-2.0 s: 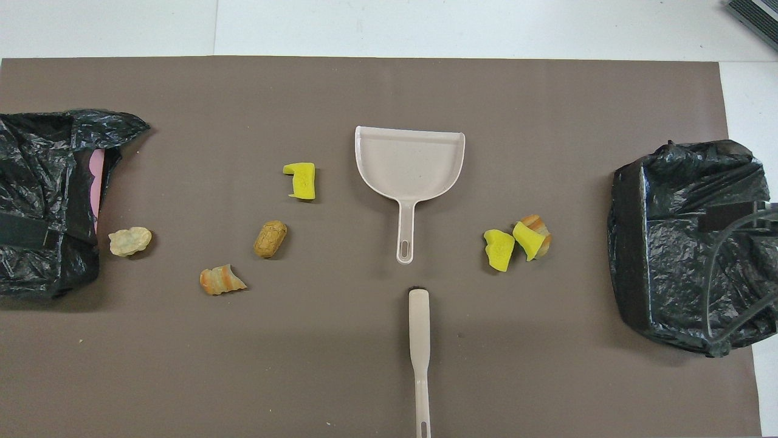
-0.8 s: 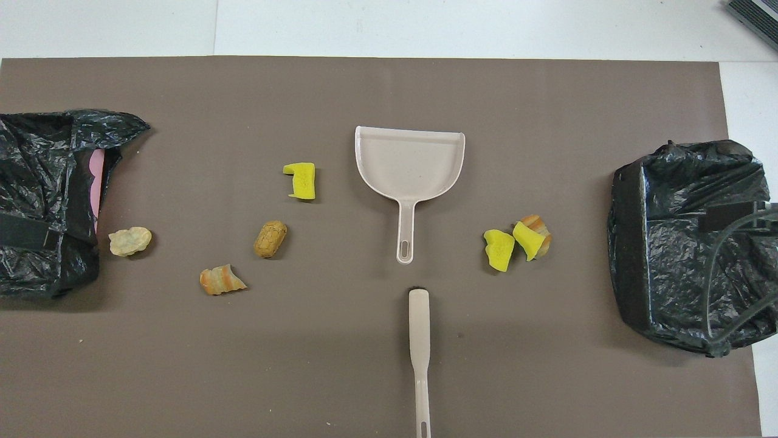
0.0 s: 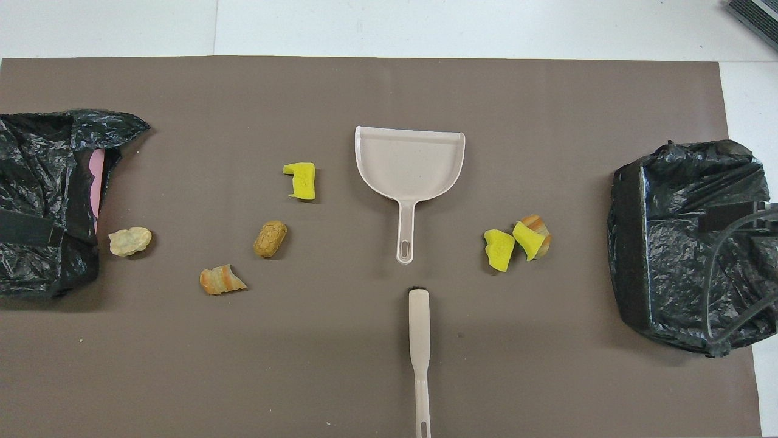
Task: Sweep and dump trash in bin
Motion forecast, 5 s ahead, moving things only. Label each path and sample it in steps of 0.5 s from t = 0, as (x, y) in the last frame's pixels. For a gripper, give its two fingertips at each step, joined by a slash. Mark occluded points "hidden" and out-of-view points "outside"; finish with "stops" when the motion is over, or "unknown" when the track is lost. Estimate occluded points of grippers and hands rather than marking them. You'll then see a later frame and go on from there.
beige hand brush: (421, 361) (421, 361) (421, 361) (421, 361) (421, 361) (421, 361) (421, 361) (421, 361) (417, 364) (398, 372) (334, 367)
robot's left gripper: (52, 235)/outside (84, 243)/(4, 229) (208, 289)/(134, 270) (351, 343)/(288, 326) (410, 381)/(353, 369) (441, 394)/(391, 383) (441, 402)/(393, 390) (442, 405)/(398, 397) (426, 400)/(413, 398) (402, 410)/(388, 409) (346, 415)/(332, 415)
robot's right gripper: (776, 228)/(704, 223) (776, 228)/(704, 223) (776, 228)/(704, 223) (776, 228)/(704, 223) (776, 229)/(704, 224) (776, 230)/(704, 225) (776, 230)/(704, 225) (776, 230)/(704, 225) (776, 230)/(704, 225) (773, 235)/(701, 230) (711, 233)/(641, 232)

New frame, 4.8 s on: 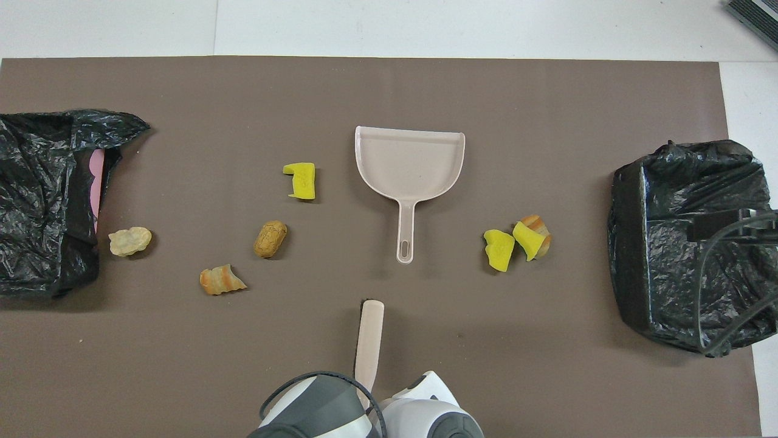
beige dustpan: (410, 175) (410, 175) (410, 175) (410, 175) (410, 175) (410, 175) (405, 162) (410, 178) (409, 212) (404, 234) (400, 242)
beige hand brush: (363, 383) (287, 340) (209, 299) (147, 268) (122, 267) (130, 273) (179, 274) (177, 273) (133, 280) (113, 295) (118, 309)
pale lumpy food scrap: (130, 241) (130, 241) (130, 241) (130, 241) hidden hidden (141, 253) hidden hidden hidden hidden
robot's left gripper: (367, 423)/(352, 422) (299, 381)/(285, 382) (214, 325)/(199, 328) (153, 294)/(137, 297) (127, 305)/(111, 307) (131, 304)/(115, 305) (187, 307)/(172, 308) (189, 298)/(173, 300) (137, 314)/(120, 317) (109, 325)/(92, 329) (116, 344)/(99, 348)
robot's right gripper: (762, 235)/(690, 232) (605, 219)/(543, 217) (514, 208)/(463, 200) (436, 234)/(388, 228) (426, 238)/(381, 235) (423, 237)/(390, 235) (416, 228)/(401, 228) (472, 221)/(459, 232) (491, 220)/(488, 236) (470, 232)/(470, 248) (469, 237)/(468, 253)

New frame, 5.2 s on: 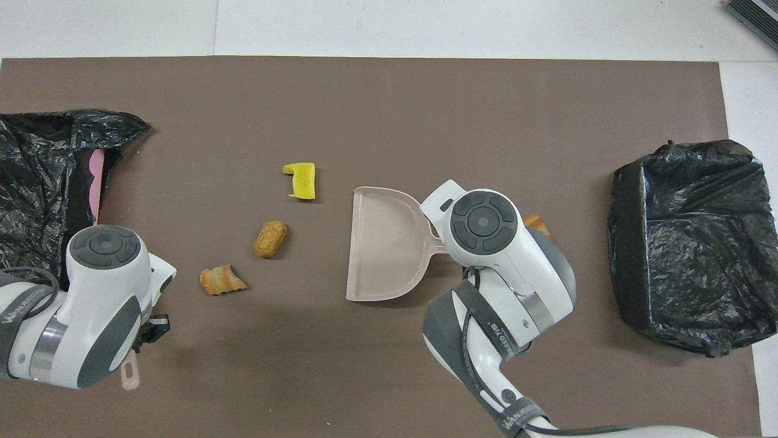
beige hand brush: (122, 314) (177, 306) (240, 300) (266, 294) (317, 298) (347, 294) (325, 299) (309, 337) (314, 344) (329, 317) (351, 308)
brown oval nugget: (270, 238) (270, 238) (278, 238) (304, 234) (352, 227) (362, 224) (365, 224) (365, 226) (366, 227) (369, 225) (389, 217)
pale lumpy food scrap: hidden (198, 251) (254, 246) (282, 239) (330, 236) (334, 243) (337, 246) (338, 246) (338, 246) (341, 240) (364, 231)
striped croissant piece: (221, 281) (221, 281) (270, 280) (292, 281) (326, 290) hidden (319, 292) (318, 292) (317, 292) (334, 276) (369, 264)
robot's left gripper: (130, 346)/(113, 350) (189, 338)/(174, 342) (251, 331)/(237, 333) (277, 324)/(263, 326) (328, 331)/(316, 332) (373, 337)/(360, 336) (337, 326)/(323, 328) (316, 375)/(303, 383) (344, 363)/(333, 372) (355, 337)/(344, 344) (366, 337)/(354, 339)

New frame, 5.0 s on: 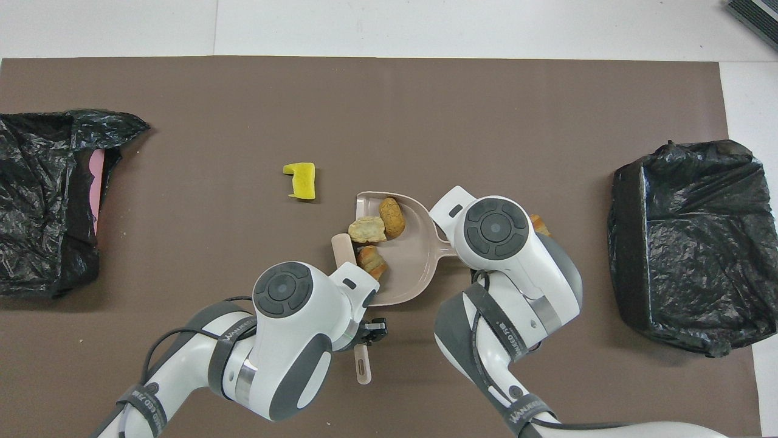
beige dustpan: (404, 248) (404, 249) (404, 249) (401, 243) (396, 243) (390, 244) (389, 245) (389, 245) (402, 240) (472, 222) (595, 214)
beige hand brush: (353, 308) (372, 317) (308, 271) (248, 211) (252, 208) (272, 220) (314, 252) (301, 268) (294, 285) (310, 313) (343, 361)
yellow sponge scrap: (301, 180) (301, 180) (301, 180) (301, 180) (315, 186) (331, 194) (371, 221) (367, 223) (378, 219) (443, 200) (560, 188)
brown oval nugget: (391, 217) (406, 217) (405, 219) (406, 215) (403, 215) (399, 216) (401, 222) (400, 221) (412, 216) (479, 195) (601, 183)
pale lumpy food scrap: (367, 230) (391, 236) (381, 237) (379, 230) (375, 228) (370, 228) (390, 247) (395, 247) (408, 243) (477, 226) (600, 219)
striped croissant piece: (372, 264) (399, 273) (396, 275) (391, 269) (385, 268) (378, 269) (379, 274) (379, 274) (392, 270) (460, 255) (576, 252)
robot's left gripper: (369, 339)/(356, 341) (387, 353)/(373, 354) (317, 307)/(303, 307) (241, 243)/(227, 240) (225, 214)/(213, 209) (250, 244)/(240, 237) (296, 284)/(287, 275) (286, 295)/(275, 288) (277, 311)/(263, 308) (308, 335)/(294, 334) (349, 401)/(336, 401)
robot's right gripper: (475, 240)/(475, 255) (475, 241)/(476, 256) (475, 241)/(476, 256) (473, 246)/(471, 261) (460, 256)/(457, 271) (460, 256)/(457, 271) (460, 256)/(457, 271) (461, 256)/(457, 271) (469, 251)/(465, 266) (545, 229)/(541, 246) (700, 229)/(695, 248)

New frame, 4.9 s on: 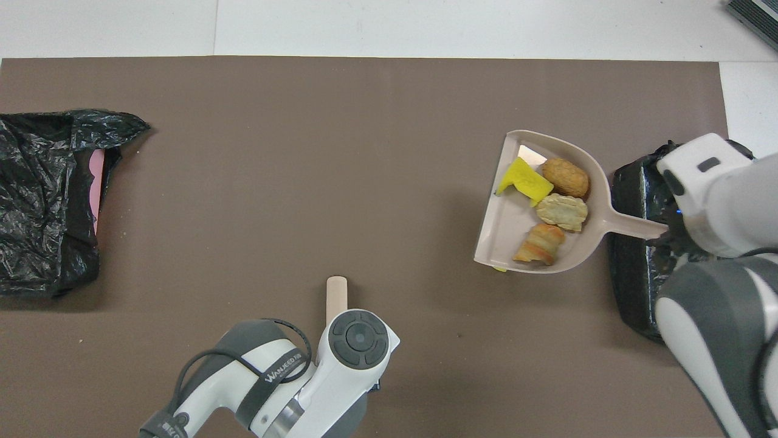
beige dustpan: (558, 207) (693, 234) (749, 255) (765, 268) (764, 270) (768, 259) (773, 251) (777, 258) (755, 256) (649, 210) (534, 179)
beige hand brush: (339, 352) (352, 382) stops
yellow sponge scrap: (524, 181) (656, 208) (714, 233) (693, 252) (673, 269) stops
brown oval nugget: (564, 176) (698, 202) (753, 223) (724, 233) (684, 243) (680, 245) stops
pale lumpy food scrap: (563, 212) (697, 239) (755, 258) (750, 264) (734, 263) (730, 253) (714, 235) (675, 202) stops
striped croissant piece: (540, 245) (672, 273) (732, 290) (735, 299) (741, 300) (735, 291) (720, 282) (701, 277) (701, 277) hidden (701, 277)
robot's left gripper: (341, 387)/(328, 387) (359, 426)/(346, 428) (359, 427)/(346, 429) (380, 418)/(336, 422) (370, 327)/(318, 327) (307, 243)/(245, 239) (226, 221)/(156, 215) (159, 209)/(84, 203) (93, 219)/(15, 210) (73, 221)/outside (68, 221)/outside
robot's right gripper: (655, 222)/(651, 241) outside outside outside outside outside outside outside outside (767, 257)/(751, 275) (582, 247)/(564, 257)

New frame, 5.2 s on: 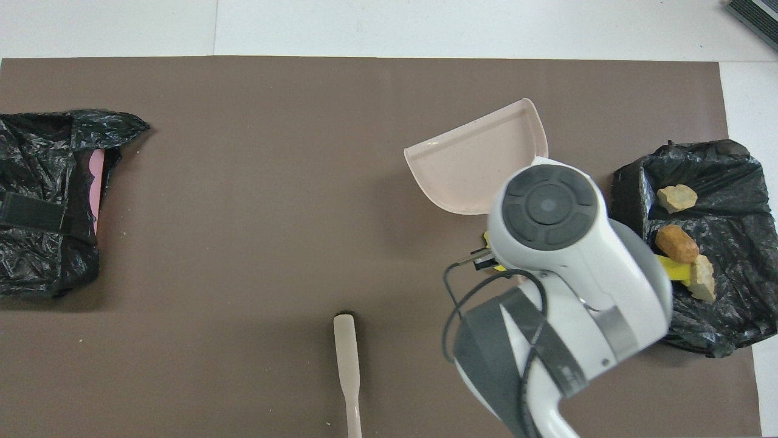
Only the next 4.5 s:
beige dustpan: (487, 173) (409, 151) (362, 157) (345, 164) stops
robot's left gripper: (62, 223)/outside (59, 225)/outside (58, 229)/outside (57, 230)/outside (57, 230)/outside (57, 230)/outside (57, 231)/outside (57, 231)/outside (65, 230)/outside (192, 218)/(120, 205)
robot's right gripper: (520, 247)/(502, 253) (420, 221)/(403, 223) (363, 222)/(348, 223) (357, 226)/(341, 228) (375, 226)/(331, 230) (385, 310)/(330, 318) (390, 409)/(338, 422) (388, 416)/(340, 430) (379, 418)/(333, 433) (367, 423)/(348, 429)

